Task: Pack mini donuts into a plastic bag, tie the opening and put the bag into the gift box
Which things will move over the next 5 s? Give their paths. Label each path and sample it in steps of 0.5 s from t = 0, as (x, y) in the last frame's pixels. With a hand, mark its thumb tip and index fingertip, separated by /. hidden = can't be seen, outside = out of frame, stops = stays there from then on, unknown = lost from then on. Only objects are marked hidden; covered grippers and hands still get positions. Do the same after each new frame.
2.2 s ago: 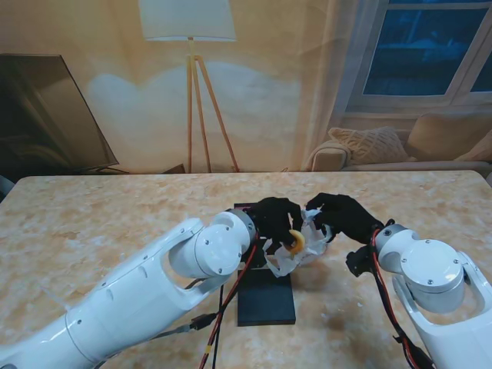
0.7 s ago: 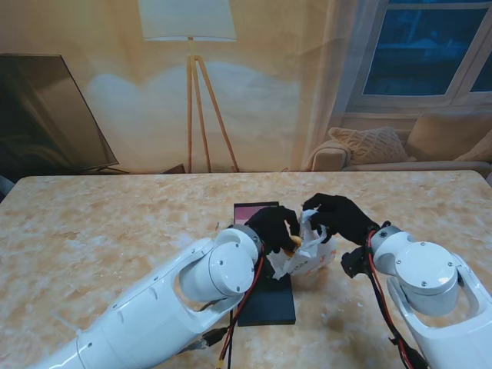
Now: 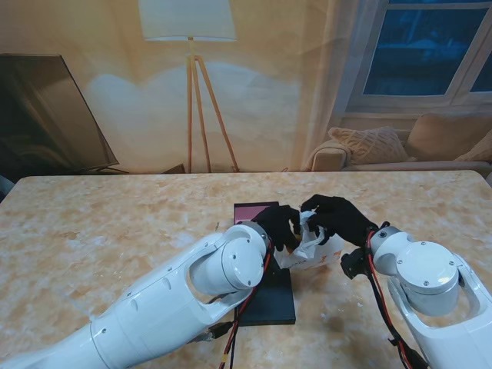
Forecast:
yellow mini donut: (292, 248) (294, 258) (294, 259) (294, 261) stops
mini donut with red drizzle: hidden hidden hidden (135, 302) (135, 302) (135, 302) (134, 303) (132, 303) (136, 304) (140, 305) (162, 297)
white plastic bag: (309, 245) (310, 246) (306, 246) (299, 245) stops
left hand: (294, 247)/(298, 233) (296, 247)/(299, 231) (294, 244)/(298, 229) (251, 249)/(256, 236) (195, 271)/(202, 261) (158, 285)/(167, 275) (144, 295)/(153, 282) (134, 304)/(145, 290) (136, 306)/(146, 293) (140, 307)/(149, 295) (162, 300)/(170, 288)

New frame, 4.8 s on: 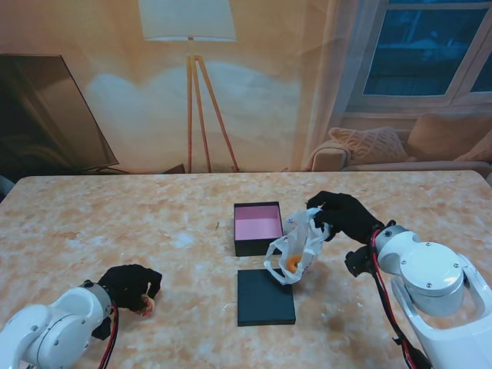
mini donut with red drizzle: (143, 305) (196, 284) (249, 263) (282, 255) (290, 246) (289, 241) (290, 247) (292, 237) (292, 240) (289, 244) (286, 241)
white plastic bag: (298, 247) (297, 247) (297, 247) (297, 247) (298, 248) (299, 248) (297, 249) (304, 248) stops
left hand: (143, 307)/(151, 296) (195, 286)/(203, 274) (249, 264)/(256, 251) (280, 255)/(287, 242) (289, 246)/(293, 233) (288, 241)/(292, 228) (289, 248)/(293, 234) (294, 238)/(296, 224) (294, 241)/(297, 228) (290, 243)/(292, 231) (288, 241)/(291, 228)
right hand: (314, 218)/(307, 208) (313, 217)/(307, 207) (312, 217)/(306, 207) (312, 217)/(305, 207) (312, 218)/(305, 208) (312, 220)/(305, 209) (311, 220)/(304, 210) (310, 223)/(302, 212) (308, 224)/(301, 213) (304, 224)/(297, 213) (300, 221)/(293, 210)

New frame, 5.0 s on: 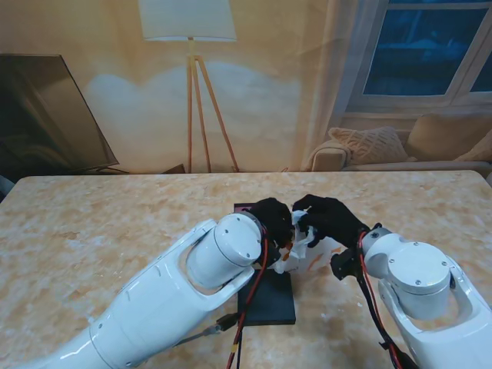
mini donut with red drizzle: (286, 241) hidden (291, 241) (291, 242) hidden hidden (297, 252) stops
white plastic bag: (306, 246) (308, 246) (308, 244) (308, 243) (308, 243) (304, 242) (295, 241) stops
left hand: (288, 241)/(291, 228) (289, 243)/(293, 227) (288, 241)/(296, 226) (288, 241)/(298, 224) (289, 244)/(298, 224) (285, 241)/(298, 221) (277, 232)/(289, 216) (256, 232)/(263, 224) (253, 241)/(255, 229) (263, 244)/(262, 228) (273, 254)/(276, 244)
right hand: (300, 221)/(293, 210) (298, 221)/(292, 209) (303, 217)/(297, 206) (306, 216)/(300, 204) (307, 215)/(301, 203) (310, 213)/(304, 202) (312, 212)/(306, 202) stops

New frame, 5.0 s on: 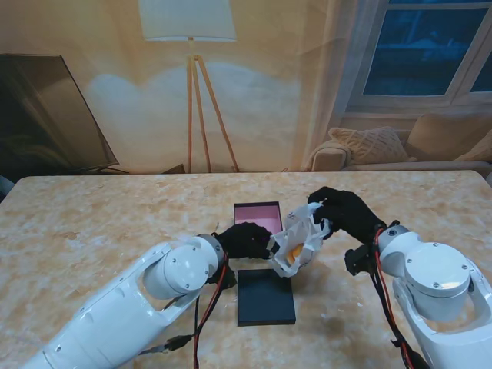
mini donut with red drizzle: (300, 252) (302, 251) (305, 255) (306, 261) hidden hidden hidden hidden hidden hidden hidden
white plastic bag: (298, 241) (299, 242) (305, 246) (311, 250) (315, 250) (314, 249) stops
left hand: (273, 254)/(276, 244) (268, 258)/(272, 246) (274, 257)/(279, 245) (282, 250)/(287, 238) (293, 245)/(300, 226) (287, 243)/(299, 220) (278, 237)/(292, 212) (277, 236)/(291, 218) (284, 237)/(299, 229) (278, 238)/(292, 236) (278, 240)/(293, 242)
right hand: (315, 213)/(309, 202) (319, 214)/(313, 203) (329, 217)/(321, 206) (337, 219)/(328, 210) (341, 220)/(333, 211) (342, 219)/(334, 209) (340, 215)/(332, 206) (339, 215)/(330, 207) (336, 217)/(327, 208) stops

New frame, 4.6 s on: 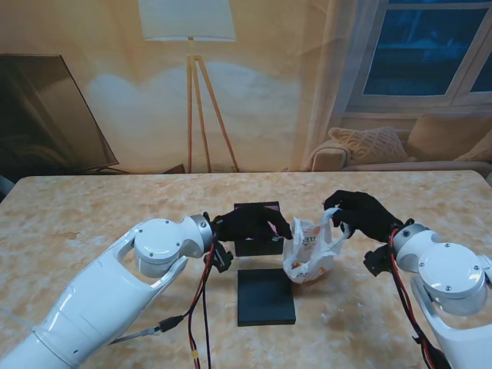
left hand: (277, 238)/(291, 238) (278, 240)/(294, 243) (279, 243)/(296, 249) (280, 246)/(298, 251) (294, 256)/(314, 254) (287, 243)/(307, 231) (286, 235)/(304, 224) (287, 232)/(303, 224) (290, 234)/(301, 220) stops
right hand: (333, 216)/(324, 208) (332, 217)/(323, 208) (330, 217)/(322, 208) (329, 217)/(321, 208) (329, 217)/(321, 208) (327, 218)/(320, 208) (326, 219)/(317, 210) (322, 218)/(313, 209) (317, 220)/(310, 210) stops

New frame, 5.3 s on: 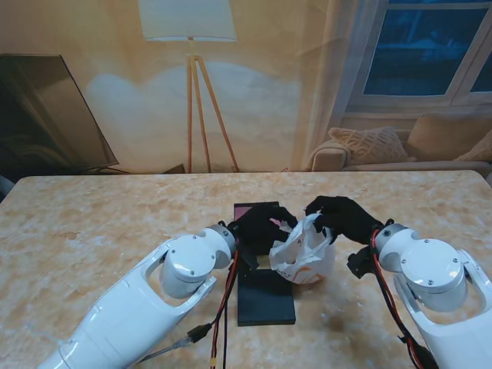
left hand: (289, 237)/(297, 225) (287, 237)/(299, 223) (287, 236)/(298, 224) (285, 239)/(294, 233) (275, 240)/(291, 238) (277, 238)/(289, 234) (278, 236)/(287, 229) (282, 244)/(297, 243) (283, 249)/(303, 248) (283, 248)/(304, 240) (281, 238)/(301, 225)

